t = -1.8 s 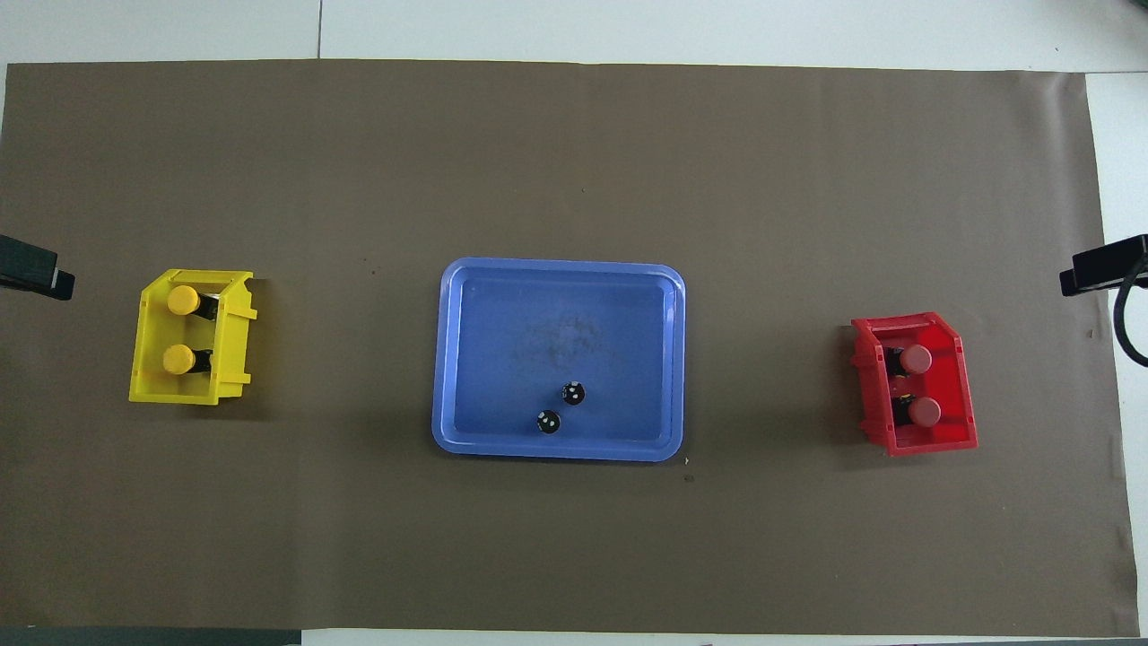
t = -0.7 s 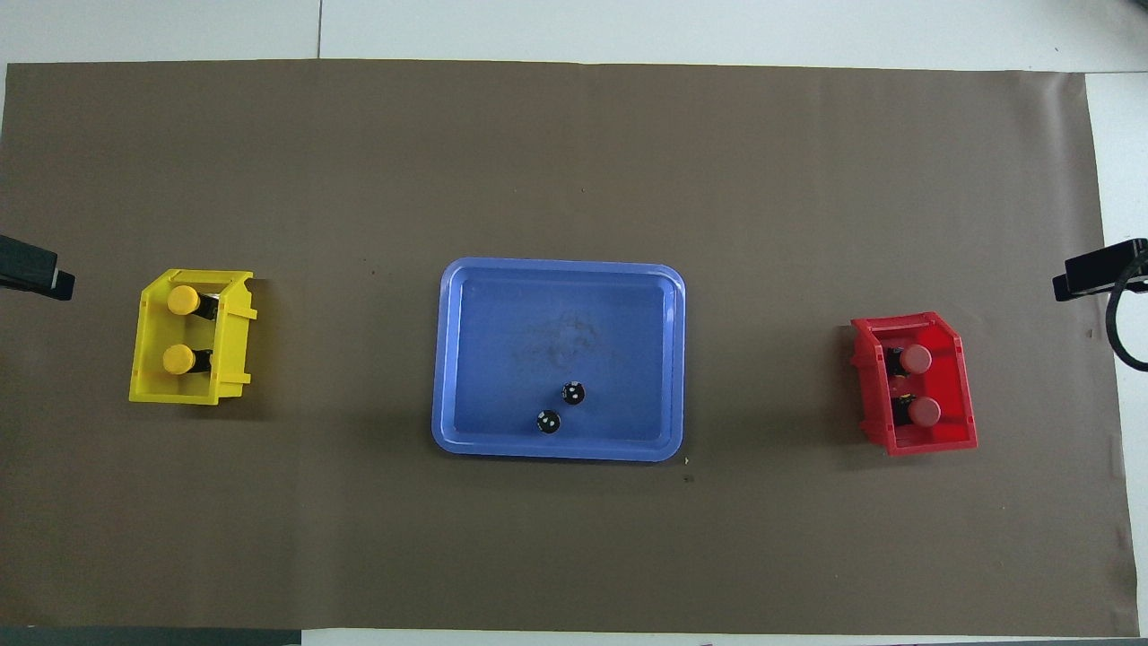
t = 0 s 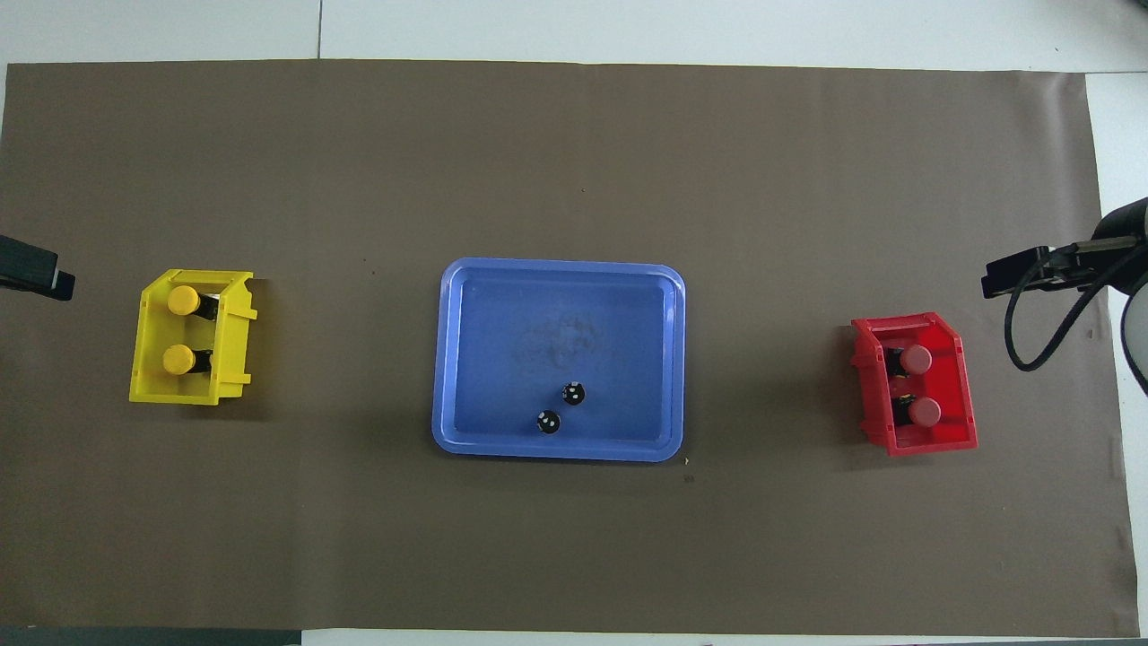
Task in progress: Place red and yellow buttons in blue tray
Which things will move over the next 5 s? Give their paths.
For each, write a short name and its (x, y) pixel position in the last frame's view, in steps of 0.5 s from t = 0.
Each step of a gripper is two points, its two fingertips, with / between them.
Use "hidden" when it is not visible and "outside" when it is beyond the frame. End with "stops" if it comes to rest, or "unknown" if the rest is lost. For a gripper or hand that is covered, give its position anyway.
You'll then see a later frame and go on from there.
red button: (909, 361) (909, 361) (909, 361) (909, 361) (909, 361) (909, 361) (903, 320) (899, 287) hidden hidden hidden
robot's left gripper: (58, 286)/outside (58, 286)/outside (58, 286)/outside (60, 286)/outside (75, 291)/outside (140, 291)/(61, 290) (184, 285)/(123, 284) (186, 298)/(137, 297) (192, 295)/(144, 293) (200, 300)/(153, 299) (194, 301)/(165, 301)
robot's right gripper: (1084, 280)/(995, 286) (990, 305)/(920, 311) (955, 323)/(903, 327) (940, 338)/(893, 342) (936, 345)/(890, 349) (927, 351)/(892, 354) (948, 339)/(918, 342) (847, 270)/(812, 269) (624, 280)/(594, 275) (603, 286)/(575, 281) (601, 305)/(573, 301)

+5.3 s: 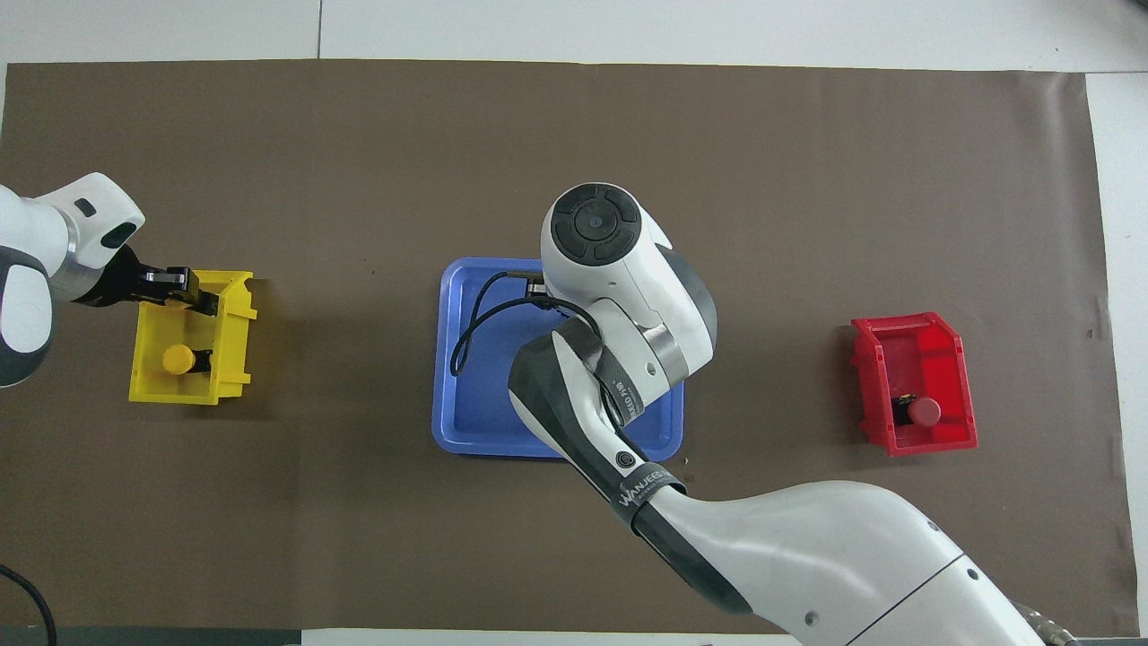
red button: (918, 411) (918, 411) hidden (918, 411) (918, 411) (918, 411) (918, 411) (918, 411) (918, 411) (922, 390) (817, 319)
yellow button: (192, 298) (208, 266) (388, 283) (481, 305) (519, 312) (522, 309) (526, 306) stops
robot's left gripper: (193, 296)/(163, 296) (201, 254)/(162, 257) (388, 272)/(354, 279) (505, 305)/(475, 312) (531, 298)/(503, 305) (532, 295)/(504, 302) (537, 293)/(499, 302) (513, 276)/(454, 292) (331, 229)/(257, 245) (166, 231)/(86, 239) (178, 301)/(104, 303)
robot's right gripper: (598, 312)/(569, 308) (632, 278)/(576, 269) (853, 293)/(791, 285) (971, 369)/(914, 371) (963, 395)/(915, 398) (953, 399)/(906, 402) (945, 407)/(900, 412) (942, 410)/(900, 414) (934, 412)/(905, 415) (951, 385)/(919, 390) (824, 315)/(788, 313)

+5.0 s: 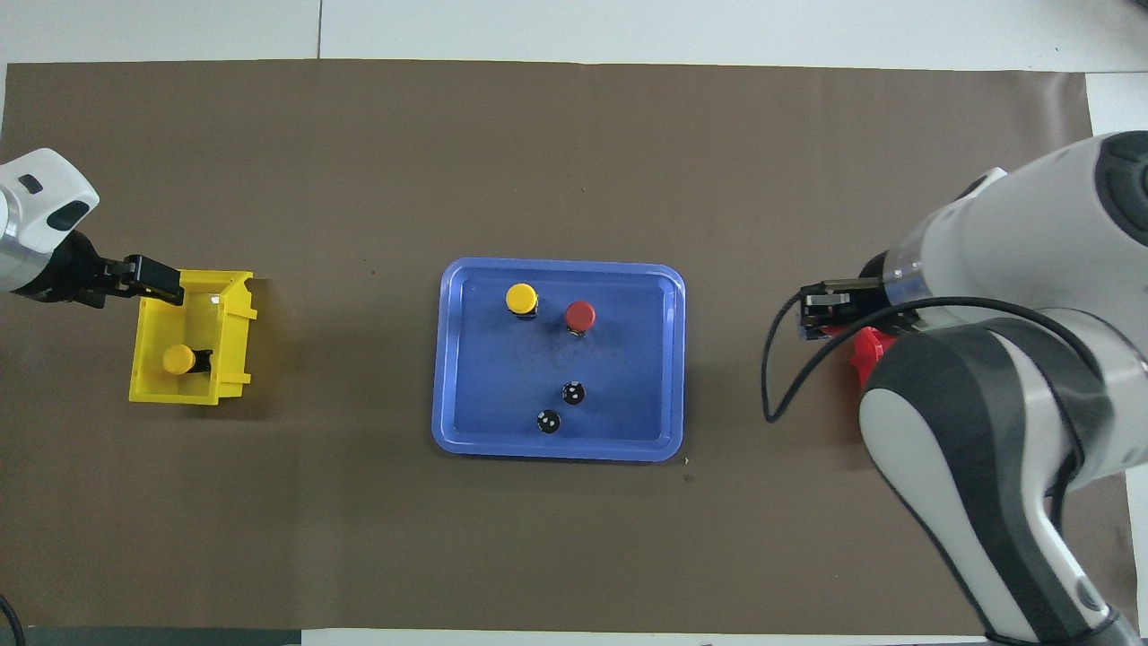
red button: (832, 321) (667, 296) (648, 305) (645, 316) stops
yellow button: (187, 359) (187, 359) (187, 359) (187, 359) (187, 359) (187, 354) (166, 323) (346, 331) (450, 333) (480, 322) (479, 315)
robot's left gripper: (173, 293)/(99, 297) (188, 345)/(118, 344) (188, 354)/(136, 354) (190, 352)/(144, 352) (194, 352)/(150, 352) (186, 347)/(157, 347) (146, 308)/(110, 311) (370, 317)/(335, 319) (481, 326)/(450, 328) (491, 308)/(462, 311) (487, 299)/(458, 303)
robot's right gripper: (851, 321)/(815, 321) (671, 292)/(641, 288) (666, 304)/(637, 300) (660, 321)/(631, 318) (690, 299)/(621, 291) (881, 239)/(789, 225) outside/(1062, 250) outside/(1074, 270) outside/(1067, 287) stops

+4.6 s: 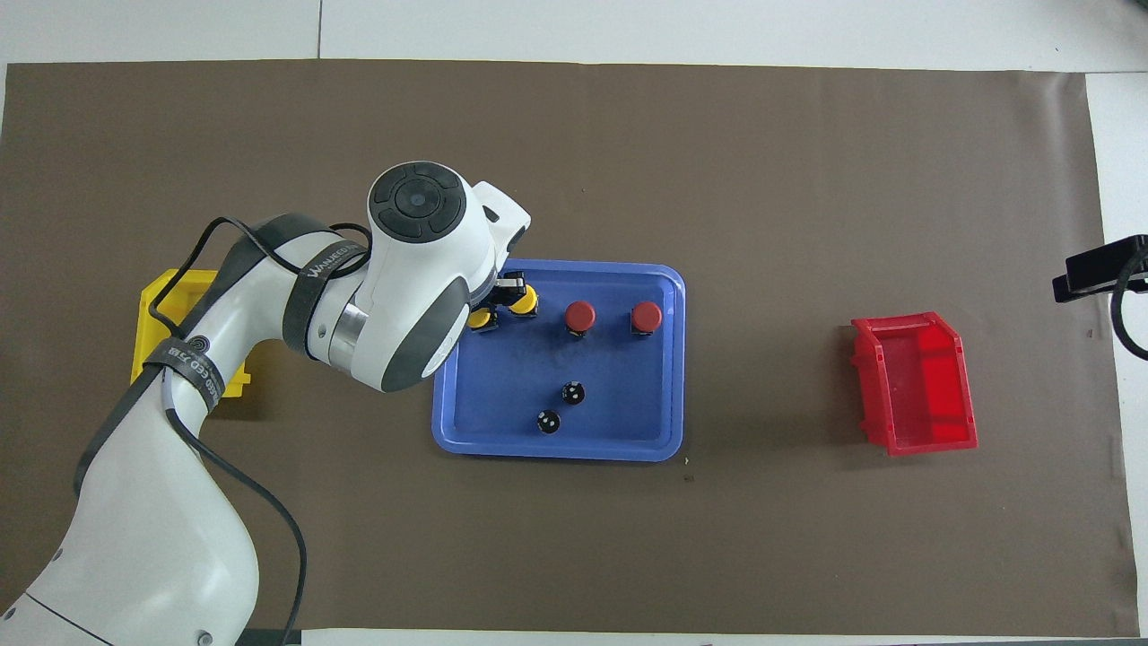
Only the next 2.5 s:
robot's left gripper: (489, 304)/(460, 307) (487, 298)/(458, 302) (488, 295)/(448, 300) (458, 273)/(401, 283) (328, 232)/(246, 245) (175, 263)/(84, 274)

